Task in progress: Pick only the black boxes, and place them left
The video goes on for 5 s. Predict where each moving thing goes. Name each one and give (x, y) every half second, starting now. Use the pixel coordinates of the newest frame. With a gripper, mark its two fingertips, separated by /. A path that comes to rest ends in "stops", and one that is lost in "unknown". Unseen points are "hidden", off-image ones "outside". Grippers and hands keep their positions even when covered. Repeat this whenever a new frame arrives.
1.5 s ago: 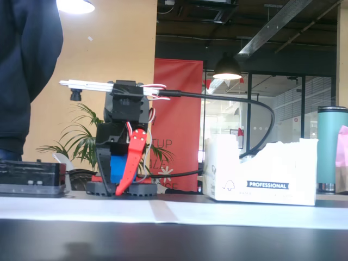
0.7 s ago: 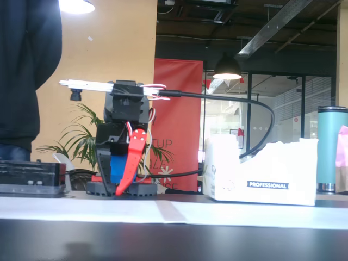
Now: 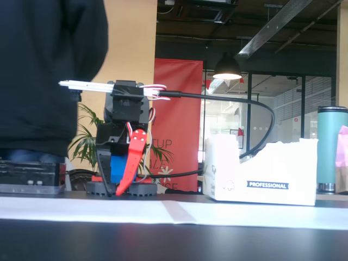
orange cube: hidden hidden hidden hidden hidden hidden hidden hidden hidden (6, 194) (25, 194)
gripper: (116, 200)/(116, 200) (116, 195)/(117, 195) (117, 153)/(146, 154) (120, 85)/(186, 90) (74, 38)/(146, 55) outside/(46, 75) outside outside outside outside (20, 171)/(47, 172)

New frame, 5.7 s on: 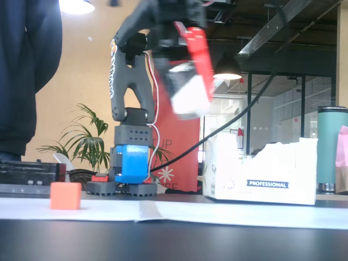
black and white box: (188, 90) (245, 95) hidden hidden hidden hidden hidden hidden hidden hidden hidden
black and white box: hidden hidden hidden hidden (1, 173) (10, 173) (18, 173) (28, 174) (55, 156) (94, 126) (142, 94)
orange cube: (66, 196) (90, 196) (117, 197) (142, 198) (167, 199) (188, 200) (198, 200) (212, 201) (226, 202) (240, 202) (256, 203)
yellow cube: hidden hidden hidden hidden (1, 197) (14, 197) (26, 198) (41, 199) (57, 199) (74, 200) (92, 200)
gripper: (180, 117)/(205, 114) (244, 116)/(266, 111) (241, 122)/(290, 113) (231, 102)/(283, 93) (175, 49)/(242, 23) (97, 72)/(150, 46) (45, 95)/(60, 72) (39, 153)/(36, 158) (48, 195)/(42, 199) (72, 196)/(76, 201) (142, 122)/(165, 118)

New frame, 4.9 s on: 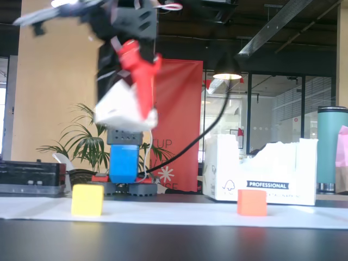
black and white box: (125, 102) (208, 63) (242, 72) (243, 119) (247, 161) (248, 170) stops
black and white box: hidden hidden (1, 175) (10, 176) (29, 177) (46, 178) (62, 178) (88, 179) (114, 180) (153, 155) (210, 93)
orange cube: (252, 203) (272, 203) (291, 204) (310, 205) (330, 205) (340, 206) (347, 206) hidden hidden hidden hidden
yellow cube: (88, 200) (110, 201) (133, 201) (156, 202) (179, 203) (196, 203) (212, 204) (238, 205) (265, 206) (289, 206) (311, 207)
green cube: hidden hidden hidden hidden (1, 190) (10, 191) (21, 191) (44, 191) (68, 192) (89, 193) (109, 193)
gripper: (125, 135)/(146, 132) (208, 94)/(232, 85) (244, 96)/(262, 86) (235, 142)/(256, 141) (230, 141)/(284, 147) (209, 97)/(266, 93) (117, 67)/(195, 76) (73, 92)/(168, 106) (72, 195)/(170, 202) (121, 195)/(153, 195) (205, 81)/(230, 75)

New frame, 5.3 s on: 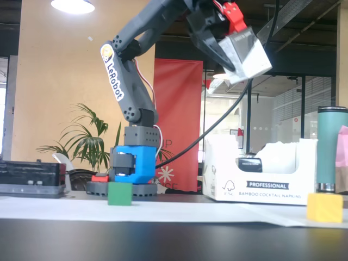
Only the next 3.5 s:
black and white box: (245, 55) (253, 96) (276, 122) (280, 141) (282, 156) (278, 163) stops
yellow cube: (325, 208) (341, 208) (347, 208) hidden hidden hidden hidden hidden
green cube: (120, 194) (136, 194) (151, 195) (162, 195) (176, 196) (189, 196) (196, 196) (201, 196)
gripper: (241, 80)/(260, 71) (244, 110)/(262, 104) (265, 137)/(284, 136) (275, 154)/(293, 153) (263, 155)/(314, 155) (247, 57)/(272, 55) (204, 0)/(213, 1) (107, 77)/(107, 77)

